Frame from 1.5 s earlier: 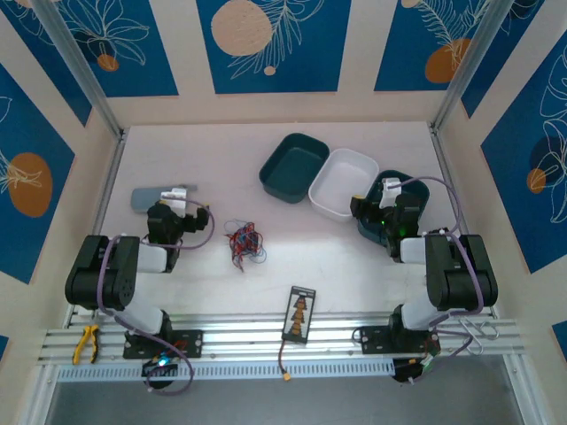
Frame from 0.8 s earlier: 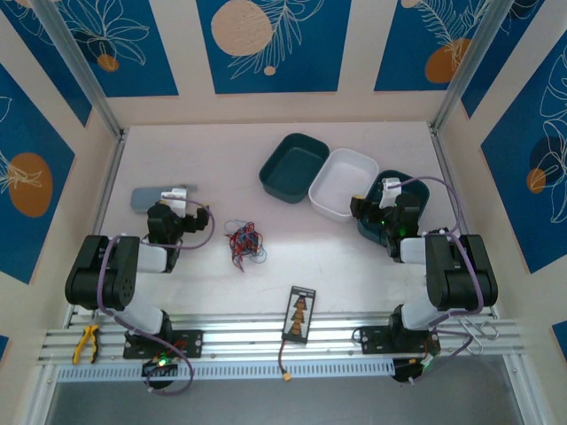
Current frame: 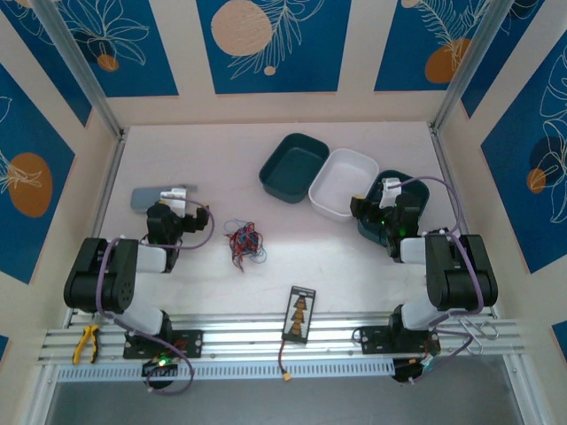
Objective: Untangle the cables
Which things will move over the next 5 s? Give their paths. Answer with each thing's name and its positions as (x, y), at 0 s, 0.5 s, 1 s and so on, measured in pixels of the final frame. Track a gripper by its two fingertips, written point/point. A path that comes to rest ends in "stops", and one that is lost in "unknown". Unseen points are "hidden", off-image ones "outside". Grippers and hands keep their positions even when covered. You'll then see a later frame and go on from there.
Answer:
red cable: (247, 240) (247, 240) (247, 240) (247, 240) (247, 240) (247, 240) (245, 241) (245, 233) (248, 223) (254, 220) (263, 212)
red cable: (245, 242) (245, 242) (245, 242) (245, 242) (245, 242) (245, 242) (243, 243) (242, 235) (245, 226) (252, 223) (261, 216)
red cable: (243, 246) (243, 246) (243, 246) (243, 246) (243, 246) (243, 246) (241, 247) (240, 239) (242, 230) (249, 226) (259, 219)
black cables: (245, 243) (245, 243) (245, 243) (245, 243) (245, 243) (245, 243) (242, 244) (240, 238) (242, 231) (249, 227) (259, 220)
blue cables: (248, 243) (248, 243) (248, 243) (248, 243) (248, 243) (248, 243) (245, 245) (243, 239) (244, 231) (249, 227) (258, 219)
robot's left gripper: (172, 202)/(201, 205) (168, 184)/(199, 185) (206, 201)/(236, 205) (220, 203)/(249, 209) (225, 204)/(254, 212) (230, 209)/(258, 220) (230, 215)/(256, 224) (240, 219)/(242, 220) (248, 201)/(250, 201) (253, 200)/(254, 201) (261, 189)/(262, 189)

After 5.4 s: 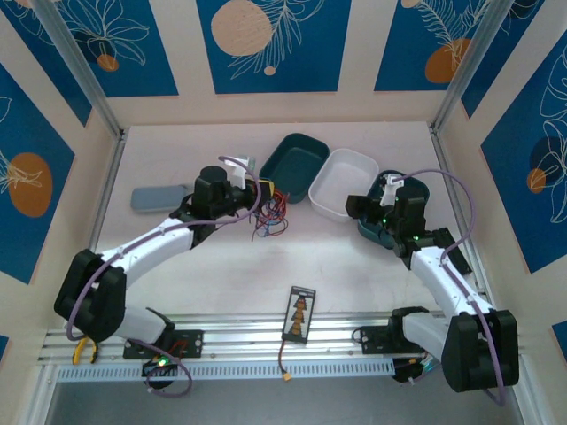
red cable: (276, 206) (279, 206) (279, 210) (277, 210) (279, 211) (283, 214) (285, 215) (286, 217) (289, 218) (289, 212) (288, 198)
red cable: (273, 211) (277, 211) (276, 214) (274, 214) (275, 215) (280, 219) (283, 220) (283, 221) (285, 224) (287, 226) (288, 228)
red cable: (270, 215) (274, 215) (274, 218) (270, 218) (271, 220) (276, 223) (279, 225) (279, 226) (280, 228) (282, 230) (282, 233)
black cables: (270, 216) (274, 216) (274, 219) (271, 220) (272, 221) (278, 225) (281, 227) (281, 227) (282, 229) (283, 233) (283, 236)
blue cables: (269, 215) (273, 215) (272, 218) (270, 221) (271, 223) (277, 225) (280, 227) stops
robot's left gripper: (270, 184)/(271, 184) (274, 183)/(276, 184) (276, 186)/(277, 186) (273, 188)/(274, 188) (255, 184)/(261, 185) (236, 197)/(263, 200) (252, 208)/(273, 207) (260, 206)/(275, 205) (264, 212)/(264, 212) (252, 203)/(265, 204) (251, 206)/(272, 206)
robot's right gripper: (352, 198)/(380, 199) (323, 204)/(344, 204) (284, 204)/(302, 203) (281, 208)/(290, 209) (298, 213)/(302, 214) (297, 219)/(302, 220) (298, 218)/(306, 221) (293, 218)/(301, 220) (301, 221)/(301, 221) (297, 205)/(298, 205) (289, 191)/(289, 191)

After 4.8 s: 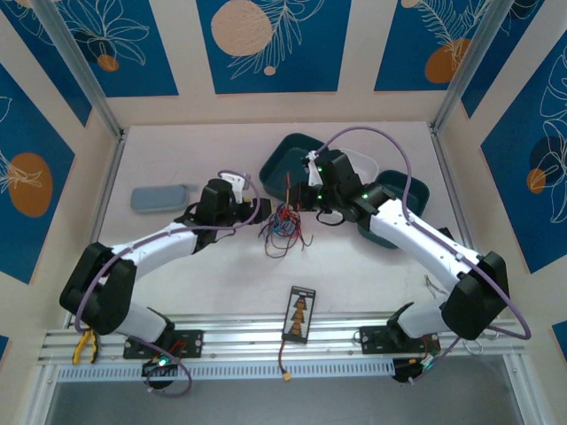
red cable: (288, 205) (289, 183) (291, 160) (326, 162) (392, 180) (401, 200) (391, 219) (389, 222) (388, 212) stops
red cable: (282, 231) (281, 236) (281, 241) stops
blue cables: (280, 228) (278, 233) (277, 238) stops
robot's left gripper: (251, 203)/(269, 204) (250, 205)/(273, 205) (226, 198)/(255, 198) (218, 202)/(248, 202) (225, 204)/(253, 205) (230, 206)/(257, 207) (230, 206)/(257, 207) (230, 206)/(257, 207) (230, 208)/(257, 208) (240, 212)/(266, 212) (256, 222)/(276, 221)
robot's right gripper: (290, 196)/(291, 196) (288, 172)/(289, 172) (290, 141)/(290, 141) (332, 130)/(333, 130) (412, 159)/(412, 159) (414, 189)/(414, 189) (404, 208)/(404, 208) (398, 215)/(400, 216) (397, 200)/(410, 206) (355, 200)/(367, 204) (309, 214)/(318, 217)

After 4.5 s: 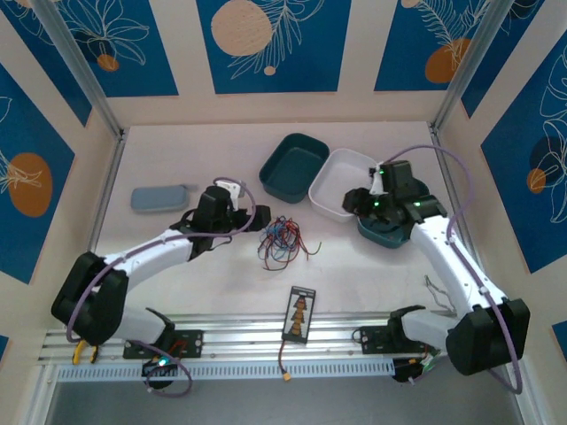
red cable: (288, 236) (288, 237) (289, 238) (289, 238) (289, 233) (287, 224) (288, 207) (288, 197) (286, 194) (284, 190) (277, 193)
red cable: (281, 243) (281, 243) (281, 244) (281, 244) (283, 243) (283, 237) (283, 230) (280, 229) (275, 231) (269, 232) (267, 235)
black cables: (283, 244) (283, 245) (283, 246) (283, 246) (283, 245) (282, 241) (280, 233) (276, 230) (272, 231) (267, 232) (266, 234)
blue cables: (276, 240) (277, 241) (277, 243) (277, 244) (277, 246) (274, 243) (269, 237) (261, 236) (252, 240) (243, 243) (241, 243)
robot's left gripper: (242, 212)/(268, 212) (256, 223)/(276, 222) (257, 233)/(274, 232) (258, 232)/(274, 231) (258, 232)/(270, 231) (258, 233)/(264, 233) (255, 229)/(255, 229) (239, 231)/(239, 231) (206, 226)/(206, 226) (186, 228)/(188, 227) (183, 212)/(207, 203)
robot's right gripper: (348, 203)/(360, 207) (306, 213)/(316, 216) (288, 219)/(297, 222) (289, 223)/(294, 225) (286, 222)/(287, 222) (281, 203)/(281, 203) (289, 174)/(289, 174) (298, 163)/(299, 162) (323, 148)/(324, 148) (323, 144)/(324, 144) (287, 158)/(287, 158)

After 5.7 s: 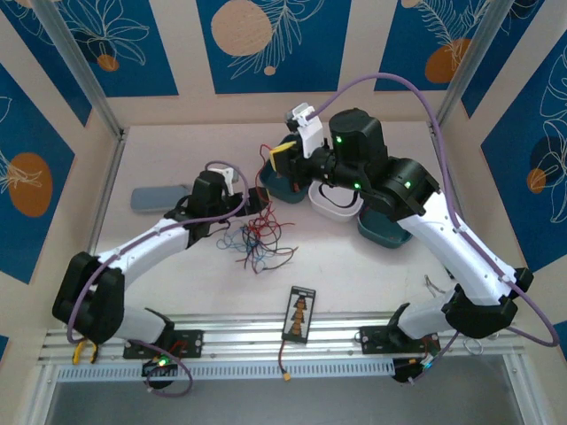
red cable: (266, 195) (268, 185) (278, 169) (296, 150) (319, 132) (349, 153) (378, 173) (394, 188) (387, 212) (386, 216) (384, 218)
red cable: (263, 237) (264, 240) (265, 246) (267, 245) (271, 246) stops
black cables: (267, 243) (269, 244) (276, 247) (278, 246) stops
blue cables: (245, 245) (248, 248) (253, 254) stops
robot's left gripper: (242, 201)/(266, 196) (246, 218)/(265, 214) (242, 228)/(257, 225) (237, 223)/(251, 220) (215, 215)/(243, 210) (203, 212)/(233, 207) (202, 213)/(232, 208) (202, 215)/(232, 210) stops
robot's right gripper: (273, 154)/(273, 154) (274, 139)/(275, 138) (293, 108)/(294, 108) (313, 87)/(313, 87) (359, 77)/(360, 76) (436, 97)/(436, 97) (428, 126)/(429, 126) (424, 153)/(424, 153) (413, 185)/(413, 185) (407, 194)/(407, 194) (399, 204)/(399, 204)

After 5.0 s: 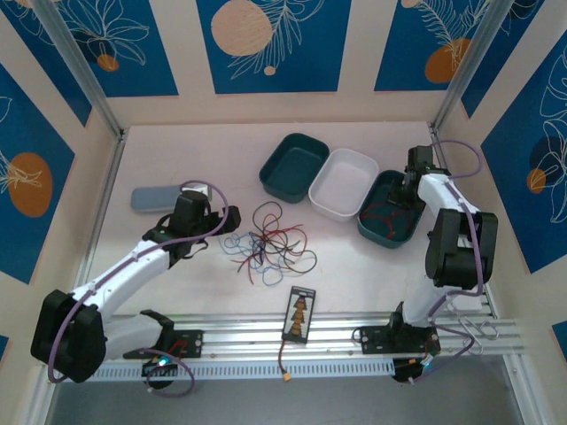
red cable: (271, 246) (271, 246) (271, 246) (271, 246) (271, 246) (271, 245) (271, 241) (270, 238) (272, 224) (272, 204) (269, 188)
black cables: (279, 243) (279, 243) (279, 243) (279, 243) (279, 243) (279, 242) (279, 242) (278, 242) (277, 240) (274, 236) (273, 231)
robot's left gripper: (204, 219)/(233, 213) (204, 219)/(233, 213) (202, 219)/(231, 213) (200, 220)/(229, 213) (207, 222)/(234, 213) (216, 227)/(242, 217) (228, 231)/(248, 221) (238, 232)/(250, 227) (242, 229)/(246, 227) (237, 228)/(239, 227) (221, 228)/(222, 227)
robot's right gripper: (400, 204)/(400, 204) (390, 202)/(395, 203) (394, 184)/(406, 186) (349, 185)/(361, 187) (287, 214)/(300, 212) (268, 219)/(279, 216) (269, 218)/(271, 218) (268, 210)/(268, 210) (273, 184)/(274, 184) (279, 161)/(280, 161) (274, 140)/(274, 140)

